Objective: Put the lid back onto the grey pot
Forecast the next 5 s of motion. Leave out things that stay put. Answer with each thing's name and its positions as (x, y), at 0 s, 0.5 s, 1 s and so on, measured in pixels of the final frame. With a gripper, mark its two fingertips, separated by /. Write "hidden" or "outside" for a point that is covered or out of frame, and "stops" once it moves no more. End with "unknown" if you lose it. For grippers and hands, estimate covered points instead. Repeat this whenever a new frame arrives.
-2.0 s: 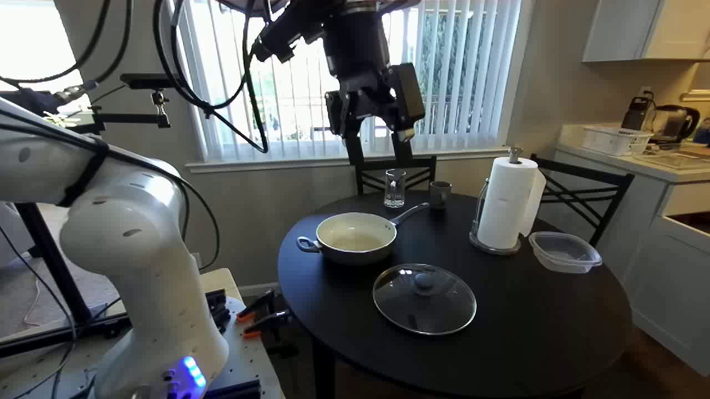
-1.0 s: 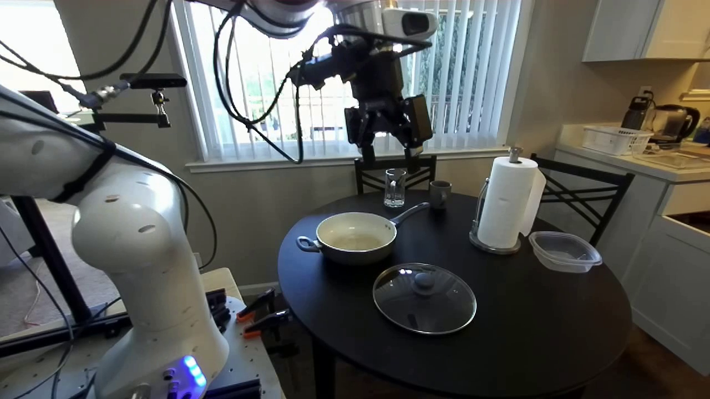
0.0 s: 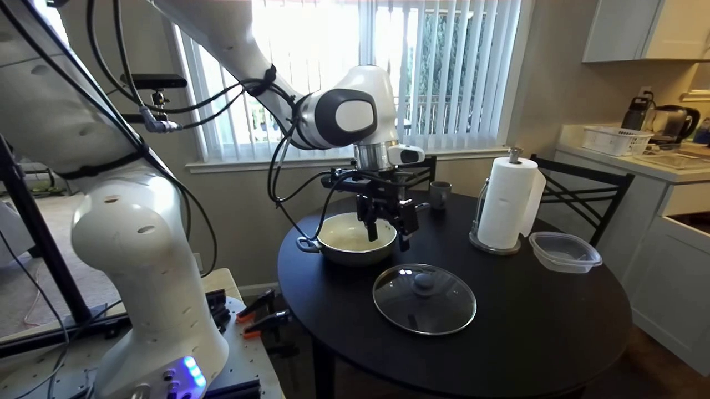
gripper: (404, 250)/(375, 241) (405, 251)/(376, 242) (396, 250)/(371, 238) (401, 284)/(382, 268) (422, 294)/(404, 276) (422, 295)/(407, 277) (429, 298)/(415, 279) (434, 291)/(420, 272) (428, 296)/(417, 276) (434, 298)/(424, 278) (436, 293)/(430, 280)

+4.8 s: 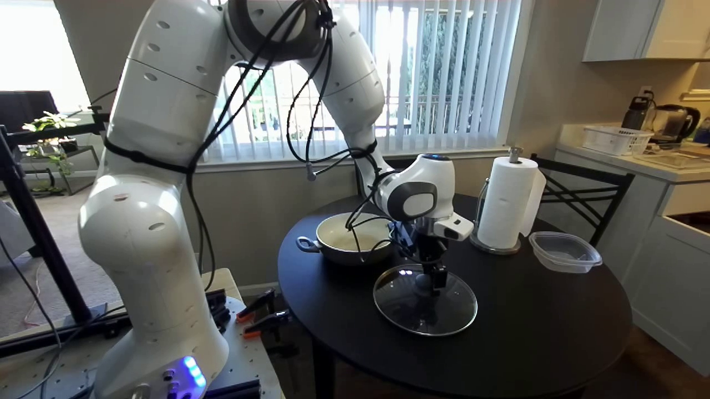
glass lid with knob: (426, 299) (425, 298) (425, 298) (425, 298) (425, 298) (425, 298) (422, 296) (419, 283) (417, 258) (410, 234) (383, 220)
gripper: (435, 296)/(428, 281) (437, 294)/(429, 280) (434, 299)/(424, 278) (430, 301)/(421, 280) (430, 299)/(420, 279) (428, 293)/(422, 280) (426, 291)/(420, 279) (423, 284)/(417, 272) (425, 262)/(417, 251) (416, 225)/(404, 219) (386, 210)/(373, 206)

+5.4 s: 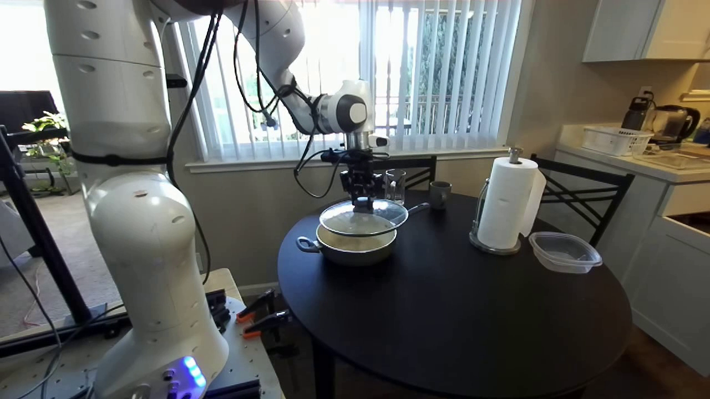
glass lid with knob: (364, 216) (359, 219) (355, 223) (357, 227) (361, 228) (366, 230) (366, 232) (364, 234) (360, 234) (356, 233) (354, 232)
gripper: (371, 208)/(356, 206) (360, 215)/(345, 213) (359, 215)/(345, 213) (364, 219)/(350, 217) (370, 222)/(356, 218) (375, 224)/(361, 220) (374, 224)/(360, 220) (372, 226)/(357, 224) (370, 227)/(355, 225) (362, 224)/(346, 222) (363, 224)/(347, 222)

